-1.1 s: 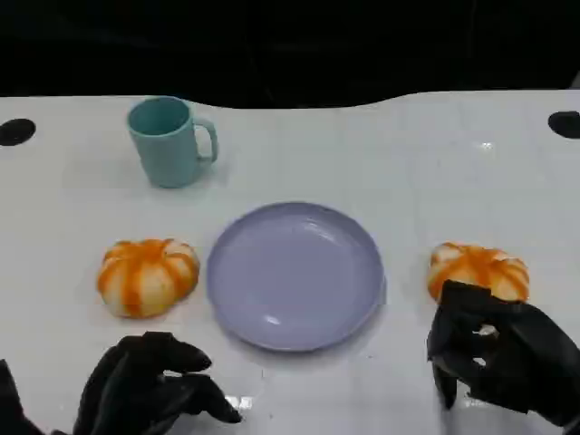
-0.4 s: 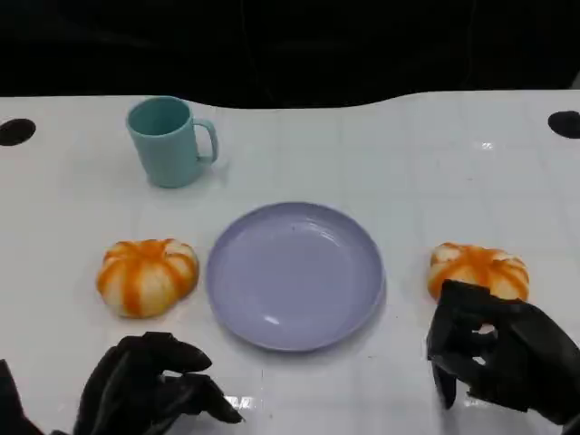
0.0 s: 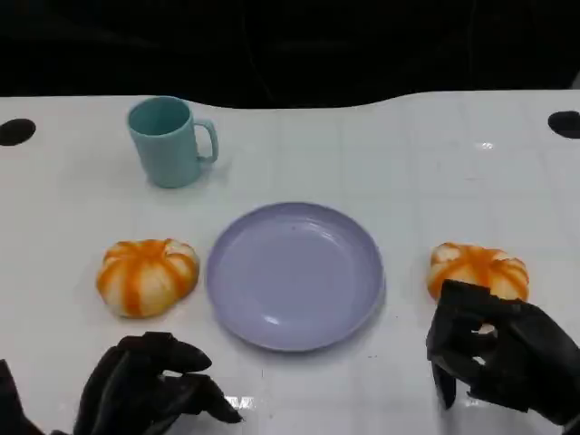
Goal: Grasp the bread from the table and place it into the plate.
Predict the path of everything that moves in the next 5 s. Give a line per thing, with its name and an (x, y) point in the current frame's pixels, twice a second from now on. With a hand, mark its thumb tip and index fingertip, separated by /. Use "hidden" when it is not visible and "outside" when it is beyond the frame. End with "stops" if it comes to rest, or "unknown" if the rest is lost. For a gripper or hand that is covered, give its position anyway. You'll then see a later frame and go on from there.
orange-striped bread bun: (478, 283) (478, 283) (478, 283) (478, 283) (478, 283) (478, 283) (478, 281) (480, 275) (483, 268) (481, 257) (460, 229)
hand on the right: (433, 358)/(429, 352) (441, 326)/(410, 293) (448, 327)/(418, 249) (459, 343)/(420, 248) (467, 351)/(414, 258) (469, 342)/(413, 259) (481, 337)/(425, 260) (480, 326)/(432, 259) (479, 316)/(438, 258) (473, 302)/(439, 251) (448, 276)/(420, 222)

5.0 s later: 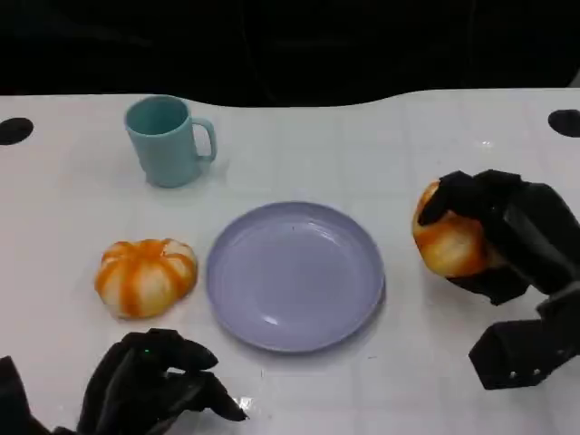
orange-striped bread bun: (460, 229) (392, 226) (347, 239) (321, 251) (295, 259) (258, 270) (240, 299) stops
hand on the right: (448, 276)/(420, 222) (386, 273)/(353, 218) (343, 286)/(308, 235) (319, 298)/(279, 246) (304, 302)/(262, 239) (299, 299)/(259, 213) (329, 300)/(293, 212) (366, 318)/(332, 242) (400, 342)/(370, 315) (429, 361)/(423, 360) (440, 367)/(432, 363)

